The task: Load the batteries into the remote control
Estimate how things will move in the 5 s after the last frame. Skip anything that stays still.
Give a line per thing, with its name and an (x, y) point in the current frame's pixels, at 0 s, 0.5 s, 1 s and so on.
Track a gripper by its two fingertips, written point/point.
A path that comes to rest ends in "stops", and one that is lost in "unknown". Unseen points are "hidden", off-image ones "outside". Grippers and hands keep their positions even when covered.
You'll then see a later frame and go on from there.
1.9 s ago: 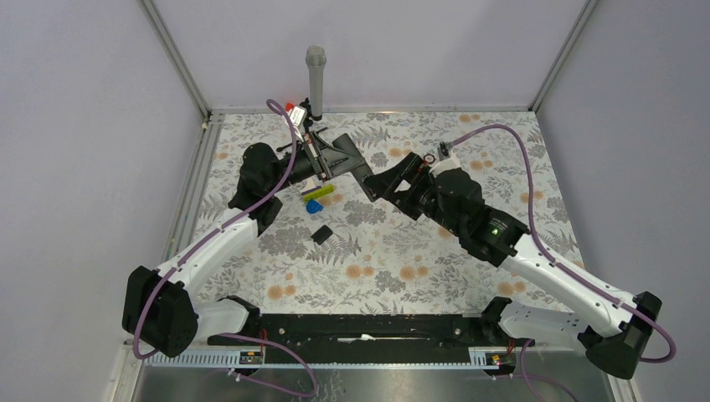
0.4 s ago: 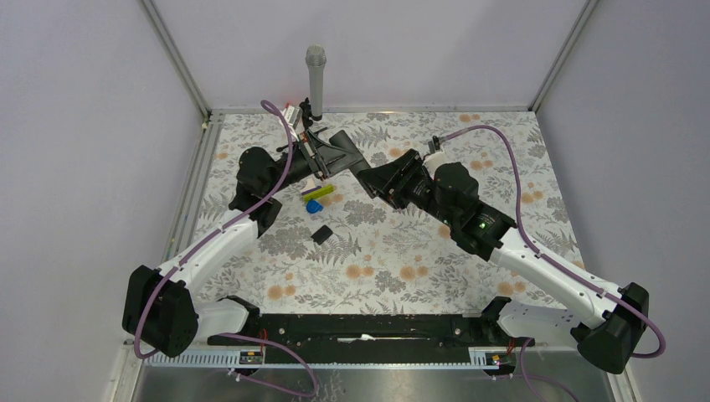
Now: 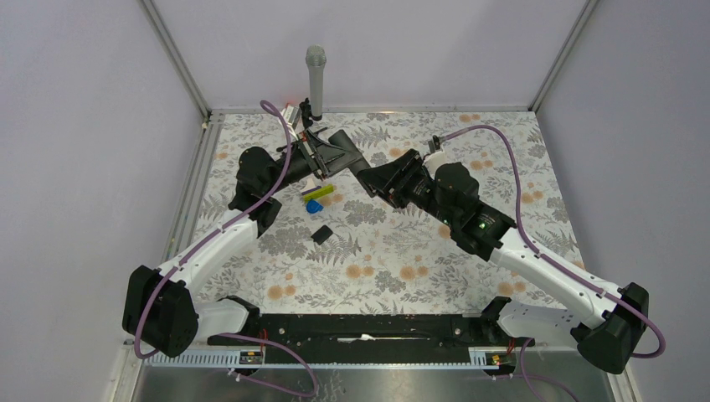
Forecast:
black remote control: (355, 163) (355, 164) (355, 167) (354, 166) (339, 174) (327, 178) (316, 180) (306, 182) (305, 184) (303, 190) (302, 191)
purple-blue battery: hidden hidden hidden hidden (405, 198) (405, 198) (405, 198) (405, 198) (410, 202) (406, 231) (403, 230)
robot's left gripper: (362, 154)/(362, 153) (362, 155)/(362, 154) (361, 157)/(362, 157) (361, 157)/(361, 156) (351, 166)/(352, 166) (321, 179)/(323, 178) (317, 181)/(319, 180) (309, 176)/(311, 175) (306, 177)/(308, 176) (305, 184)/(307, 184) (303, 184)/(305, 184)
robot's right gripper: (360, 172)/(365, 180) (357, 171)/(367, 184) (369, 176)/(377, 184) (367, 182)/(370, 185) (364, 184)/(382, 189) (397, 198)/(423, 199) (394, 199)/(413, 194) (401, 193)/(409, 191) (416, 204)/(416, 204) (407, 227)/(412, 231) (396, 212)/(414, 215)

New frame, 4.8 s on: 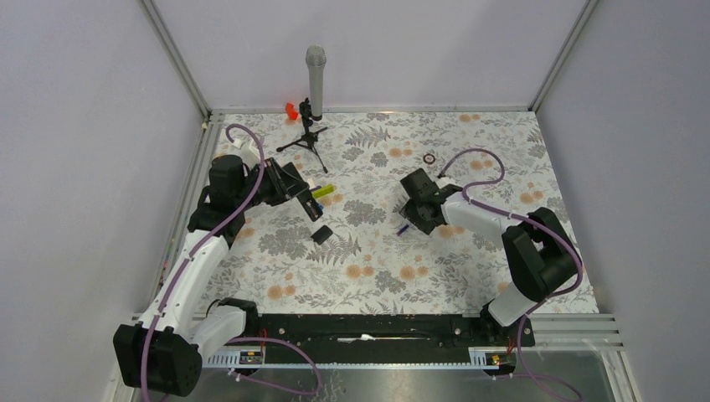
black remote control: (302, 191) (301, 191) (301, 191) (302, 191) (301, 191) (301, 190) (308, 192) (336, 199) (357, 200) (362, 200) (363, 199)
purple-blue battery: (403, 230) hidden hidden hidden hidden hidden hidden hidden (376, 218) stops
robot's left gripper: (304, 185)/(307, 184) (302, 184)/(305, 183) (304, 184)/(306, 183) (304, 184)/(306, 184) (303, 184)/(306, 183) (303, 184)/(305, 183) (306, 182)/(308, 181) (340, 195)/(342, 194) (365, 194)/(366, 193) stops
robot's right gripper: (407, 216)/(420, 226) (391, 215)/(407, 206) (400, 238)/(405, 221) (401, 230)/(402, 227) (403, 232)/(405, 221) (414, 226)/(415, 220) (403, 216)/(403, 216) (398, 196)/(398, 196) (378, 217)/(378, 217) stops

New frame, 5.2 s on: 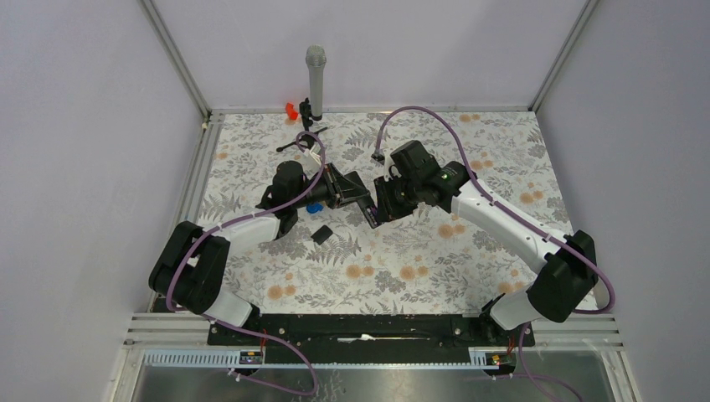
black remote control: (363, 199) (364, 199) (364, 197) (364, 196) (360, 190) (354, 184) (347, 175) stops
purple-blue battery: (376, 217) (377, 218) (377, 216) (376, 215) (373, 208) (368, 197) (362, 185) stops
robot's left gripper: (368, 193)/(369, 192) (368, 193)/(369, 191) (368, 191)/(368, 189) (367, 189)/(368, 188) (364, 183)/(365, 182) (352, 174)/(352, 172) (350, 166)/(349, 163) stops
robot's right gripper: (377, 220)/(382, 218) (370, 213)/(383, 208) (372, 203)/(377, 202) (373, 206)/(373, 206) (362, 196)/(377, 193) (371, 176)/(389, 180) (368, 177)/(375, 184) (365, 179)/(368, 182) (365, 178)/(367, 181) (362, 179)/(368, 185) (361, 180)/(363, 181)

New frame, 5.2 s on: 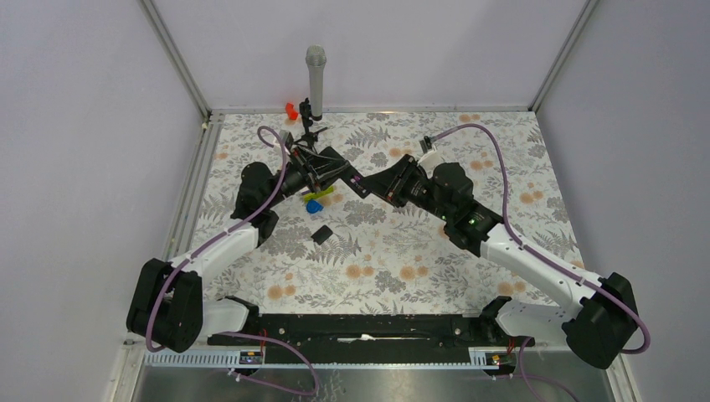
black remote control: (345, 172) (335, 176) (296, 177) (266, 178) (262, 181) (263, 183) (263, 183) (263, 184) (277, 190) (303, 199) (332, 205)
purple-blue battery: (358, 183) (349, 192) (310, 192) (283, 192) (279, 196) (280, 197) (280, 197) (280, 198) (291, 204) (314, 214) (341, 221)
robot's left gripper: (349, 164)/(349, 162) (350, 173)/(350, 172) (292, 166)/(294, 165) (264, 174)/(266, 172) (261, 175)/(263, 174) (263, 177)/(265, 176) (262, 177)/(265, 175) (262, 178)/(264, 176) (266, 182)/(268, 180) (298, 192)/(299, 191) (338, 202)/(340, 202)
robot's right gripper: (360, 180)/(363, 182) (363, 182)/(376, 186) (343, 208)/(361, 203) (305, 228)/(311, 225) (312, 233)/(321, 229) (337, 245)/(347, 241) (333, 250)/(350, 237) (333, 252)/(348, 240) (338, 250)/(348, 243) (365, 239)/(376, 232) (366, 233)/(376, 224)

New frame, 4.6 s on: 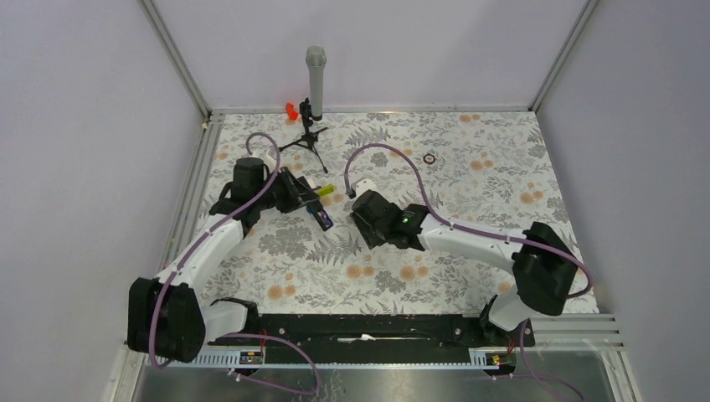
black remote control: (314, 203) (340, 206) (347, 205) (348, 204) (348, 204) (348, 205) (347, 206) (346, 208) (346, 207) (346, 202) (343, 191)
purple-blue battery: (324, 219) (348, 222) hidden hidden hidden hidden hidden hidden hidden hidden hidden
small black battery cover: hidden hidden (356, 223) (357, 223) (357, 223) (357, 224) (356, 225) (355, 227) (355, 226) (355, 220) (354, 209)
robot's left gripper: (315, 197)/(317, 196) (345, 199)/(347, 198) (351, 199)/(353, 198) (352, 198)/(354, 198) (352, 198)/(354, 197) (352, 199)/(354, 198) (351, 201)/(353, 200) (351, 203)/(353, 203) (353, 199)/(354, 198) (358, 203)/(360, 202) (345, 192)/(346, 191)
robot's right gripper: (368, 236)/(379, 229) (364, 231)/(374, 223) (358, 228)/(369, 220) (356, 226)/(366, 219) (356, 227)/(366, 220) (354, 228)/(365, 221) (352, 228)/(363, 221) (350, 228)/(361, 221) (349, 222)/(360, 216) (344, 217)/(359, 208) (347, 219)/(371, 204)

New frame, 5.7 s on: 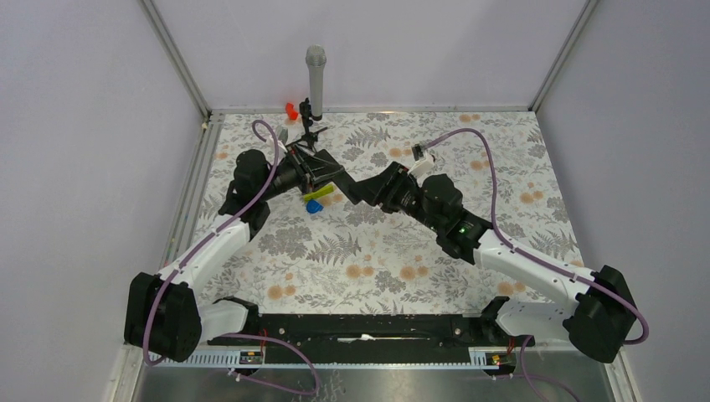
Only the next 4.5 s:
black remote control: (339, 177) (335, 174) (333, 175) (334, 185) (331, 190) (349, 190) (390, 197) (412, 206) (418, 212) (418, 212)
small black battery cover: (353, 192) (349, 188) (346, 191) (344, 206) (339, 213) (356, 211) hidden hidden (426, 225) (426, 225)
robot's left gripper: (343, 169)/(343, 167) (339, 165)/(339, 162) (340, 170)/(340, 168) (341, 179)/(341, 178) (340, 183)/(341, 183) (296, 177)/(318, 170) (268, 194)/(295, 181) (267, 192)/(294, 183) (263, 193)/(292, 184) (237, 191)/(270, 184)
robot's right gripper: (351, 185)/(361, 188) (349, 179)/(351, 180) (342, 179)/(354, 181) (340, 207)/(349, 196) (333, 210)/(334, 208) (348, 204)/(349, 204) (422, 211)/(424, 210) (430, 217)/(434, 215) (413, 217)/(427, 211) (455, 168)/(494, 170)

